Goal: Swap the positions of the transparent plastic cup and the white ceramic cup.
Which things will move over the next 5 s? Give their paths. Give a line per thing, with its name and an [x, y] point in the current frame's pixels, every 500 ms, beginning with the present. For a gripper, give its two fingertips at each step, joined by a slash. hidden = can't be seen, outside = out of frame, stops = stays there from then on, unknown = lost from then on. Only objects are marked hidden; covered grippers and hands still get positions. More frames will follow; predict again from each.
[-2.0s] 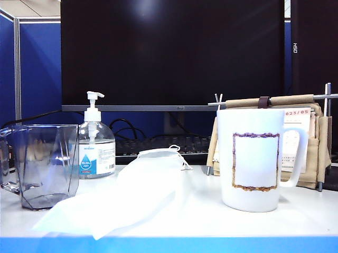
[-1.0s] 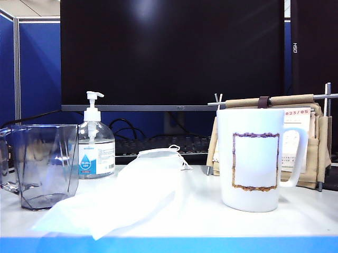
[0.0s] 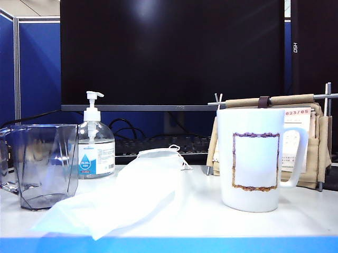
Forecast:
transparent plastic cup: [43, 166] [43, 166] [43, 166] [43, 166] [44, 166] [51, 165] [65, 163] [72, 161] [79, 160] [84, 160] [94, 159]
robot's left gripper: outside outside outside outside outside outside/[19, 159] [9, 192]/[24, 193] [31, 173]/[44, 173] [51, 179]/[54, 179] [56, 176]/[61, 177] [72, 186]/[77, 188]

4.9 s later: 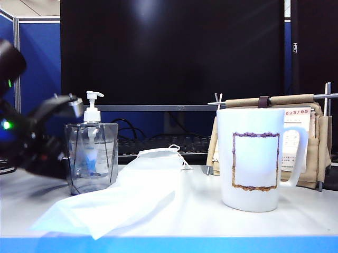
transparent plastic cup: [91, 159] [101, 159] [105, 159] [105, 159] [105, 159] [105, 159] [105, 159] [103, 159] [100, 159] [101, 162] [102, 162]
white paper tissue: [112, 204] [130, 205] [136, 205] [136, 205] [136, 205] [136, 205] [136, 205] [136, 205] [136, 205] [138, 205] [143, 205]
robot's left gripper: [71, 179]/[76, 181] [86, 182]/[91, 183] [69, 159]/[85, 161] [61, 130]/[79, 120] [56, 127]/[84, 108] [56, 130]/[85, 112] [64, 144]/[93, 127] [66, 148]/[91, 134] [70, 148]/[90, 137] [81, 142]/[95, 133] [86, 147]/[99, 137]

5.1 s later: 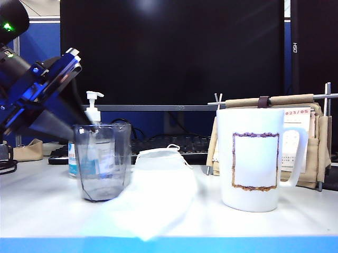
transparent plastic cup: [103, 162] [115, 140] [89, 125] [69, 62] [49, 52] [45, 60] [43, 63] [42, 66] [42, 66] [42, 68] [60, 65]
white ceramic cup: [256, 159] [256, 159] [256, 159] [256, 159] [256, 159] [256, 159] [256, 159] [255, 159] [256, 159] [262, 157] [248, 114]
white paper tissue: [145, 205] [182, 206] stops
robot's left gripper: [87, 148]/[98, 138] [95, 138]/[95, 138] [70, 113]/[70, 113] [44, 48]/[44, 48] [18, 42]/[18, 42] [14, 49]/[14, 49] [12, 52]/[12, 52] [11, 54]/[11, 54] [11, 54]/[11, 54] [10, 56]/[10, 56] [16, 49]/[16, 49]
robot's right gripper: outside outside outside [329, 109]/outside [330, 159]/outside [310, 170]/outside [297, 153]/[327, 162] [287, 152]/[313, 160] [288, 161]/[306, 165] [294, 160]/[298, 161] [273, 129]/[276, 130]

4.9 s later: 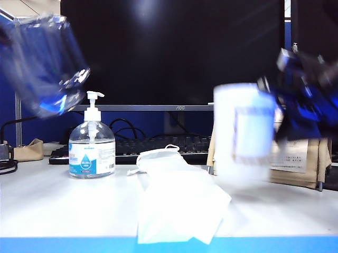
transparent plastic cup: [46, 65] [101, 64] [188, 64] [243, 95] [265, 139] [273, 158] [271, 165] [270, 167] stops
white ceramic cup: [247, 135] [250, 48] [273, 6] [292, 5] [300, 4] [301, 2] [301, 2] [301, 2] [299, 2] [220, 3] [104, 13]
robot's left gripper: [12, 53]/[12, 53] [45, 57]/[45, 57] [157, 64]/[157, 64] [222, 83]/[222, 83] [246, 110]/[246, 110] [252, 137]/[252, 137] [250, 136]/[253, 135] [245, 135]/[261, 132] [236, 78]/[252, 74] outside outside
robot's right gripper: [277, 143]/[281, 144] [266, 55]/[269, 56] outside outside outside outside outside outside outside outside outside

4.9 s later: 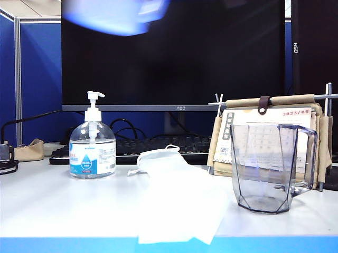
white ceramic cup: [114, 9] [29, 42] [7, 89] [11, 141] [11, 151] [11, 157] stops
robot's right gripper: outside [31, 27]/[35, 29] [34, 116]/[37, 117] [37, 150]/[41, 151] [38, 152]/[41, 153] [33, 147]/[50, 150] [57, 98]/[62, 98] outside outside stops

